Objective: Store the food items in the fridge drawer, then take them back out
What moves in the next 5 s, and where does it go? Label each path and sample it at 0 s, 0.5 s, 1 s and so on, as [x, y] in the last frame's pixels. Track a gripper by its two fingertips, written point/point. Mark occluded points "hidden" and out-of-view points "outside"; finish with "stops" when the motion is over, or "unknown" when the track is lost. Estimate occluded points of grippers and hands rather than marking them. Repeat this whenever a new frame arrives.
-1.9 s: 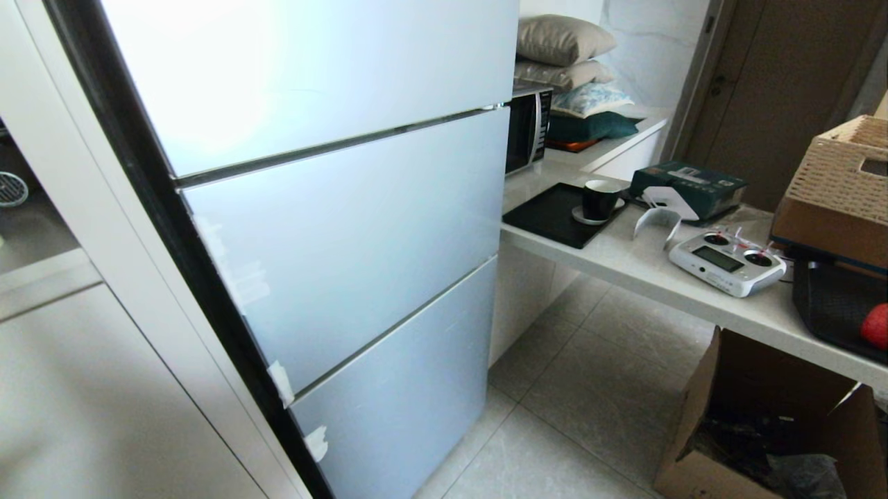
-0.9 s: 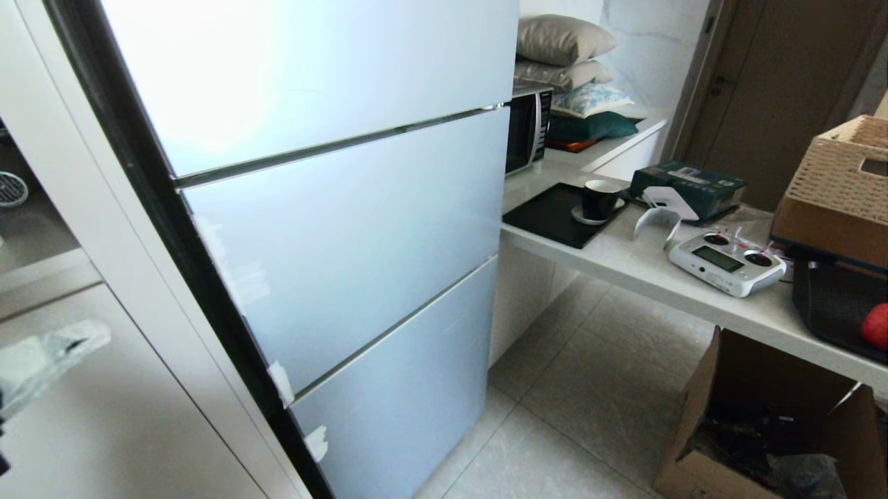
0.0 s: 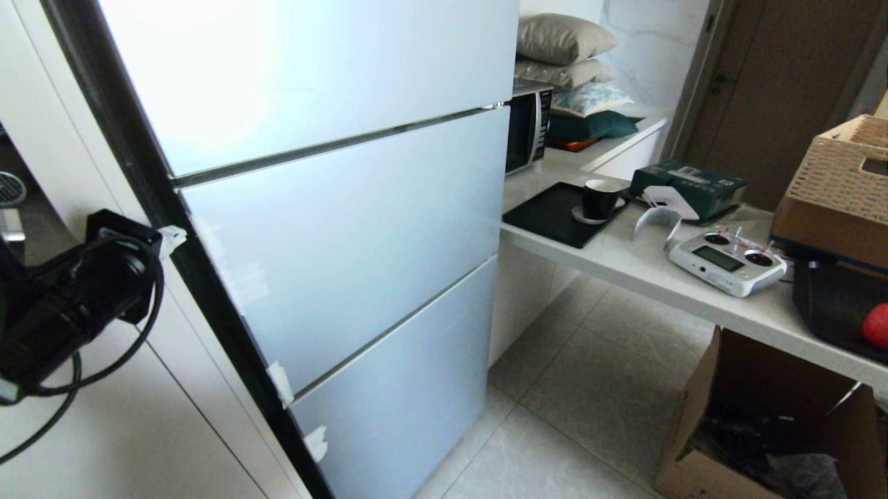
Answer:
silver middle fridge door: [358, 237] [358, 237] [365, 244] [391, 256] [472, 273] [600, 272] [654, 242] [661, 233] [661, 234] [709, 254] [779, 272]
clear plastic fridge drawer: hidden hidden hidden hidden [361, 256] [361, 256] [361, 256] [361, 256] [361, 256] [420, 252] [519, 252]
left gripper: [186, 236]/[179, 230] [202, 244]/[197, 239] [217, 252]/[211, 246] [237, 277]/[229, 271] [240, 338]/[232, 331] [67, 330]/[60, 324] outside outside outside outside outside

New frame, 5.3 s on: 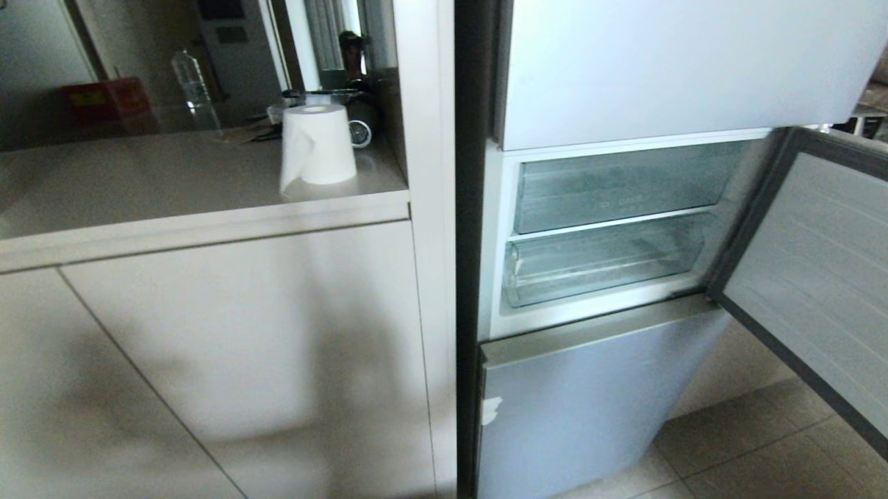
silver middle fridge door: [830, 274] [868, 307] [874, 319] stops
clear plastic fridge drawer: [604, 258] [691, 274] [709, 277] [709, 277] [709, 277] [709, 277] [709, 277] [709, 277] [709, 277] [714, 282] [721, 288]
right gripper: outside outside outside outside [650, 325]/[685, 320] [613, 301]/[657, 297] [599, 290]/[646, 285] [594, 283]/[638, 279] [592, 280]/[630, 276] [598, 286]/[629, 283] [607, 297]/[629, 294]

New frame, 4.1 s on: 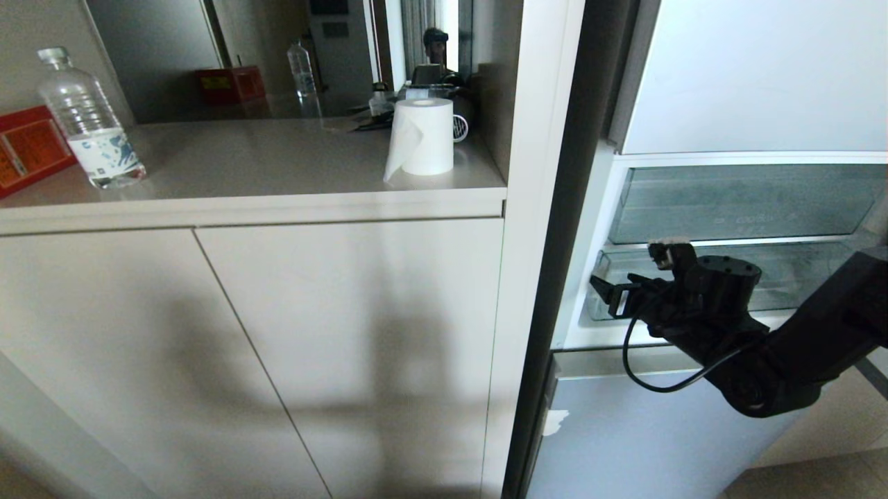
clear plastic fridge drawer: [709, 277] [716, 284] [723, 290] [729, 296] [734, 301] [738, 305] [738, 305] [738, 305] [742, 310] [753, 326] [764, 341]
right gripper: [591, 279]/[629, 276] [600, 289]/[629, 286] [610, 299]/[629, 297] [624, 309]/[639, 306] [654, 314]/[693, 311] [683, 314]/[733, 310] [705, 290]/[717, 288] [690, 288]/[697, 286] [684, 299]/[691, 297] [712, 324]/[719, 321] [745, 347]/[752, 344]

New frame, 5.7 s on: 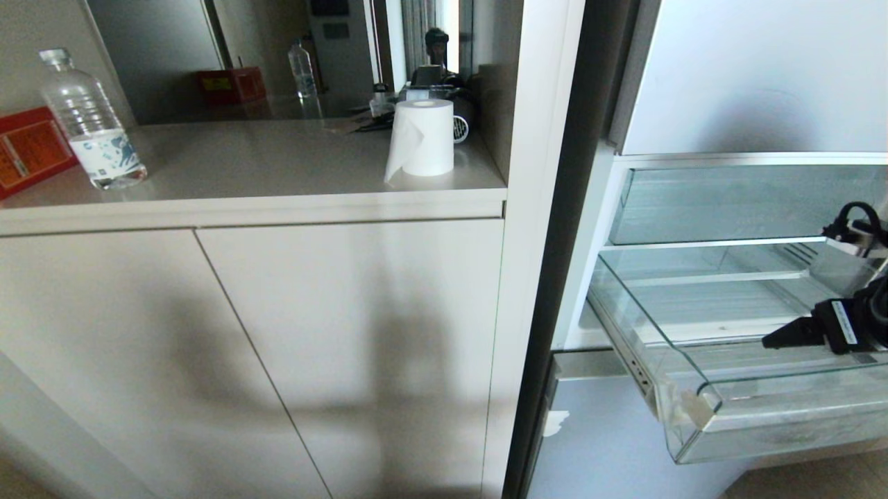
silver middle fridge door: [874, 319] [874, 319] [874, 319] [874, 319] [874, 319] [873, 316] [849, 274] [798, 254] [737, 242] [697, 234] [697, 234]
clear plastic fridge drawer: [770, 351] [770, 351] [770, 351] [770, 351] [770, 351] [765, 349] [692, 324] [600, 310] [501, 299] [435, 292] [435, 292]

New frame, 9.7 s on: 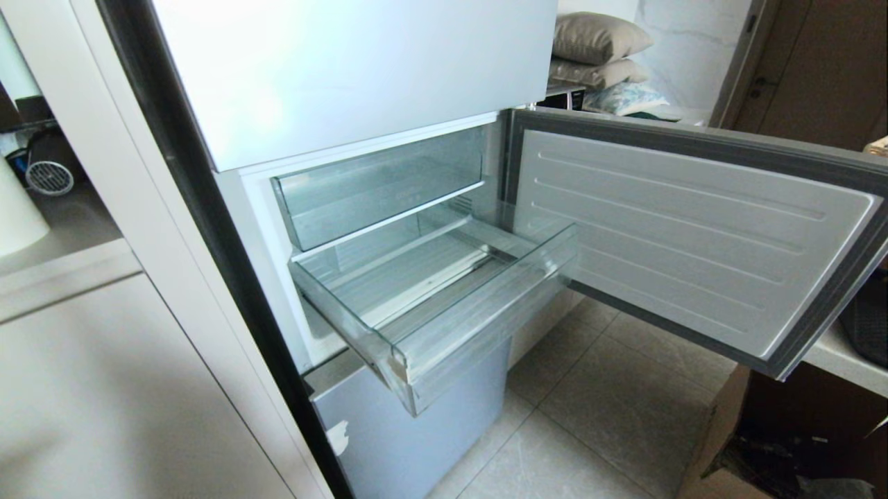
silver middle fridge door: [697, 234] [716, 240] [736, 246] [798, 258] [857, 281] [877, 313] [877, 313] [877, 313] [877, 313] [877, 313] [871, 299]
clear plastic fridge drawer: [434, 292] [454, 292] [475, 292] [595, 308] [717, 330] [773, 352] [773, 352] [773, 352] [773, 352] [773, 352] [754, 346]
red apple: hidden hidden hidden hidden hidden hidden [823, 310] [732, 287] [680, 305] [655, 308] [629, 305]
right gripper: outside outside outside outside outside outside [783, 302]/[814, 293] [704, 278]/[738, 271] [686, 279]/[727, 271] [715, 259]/[755, 254] outside

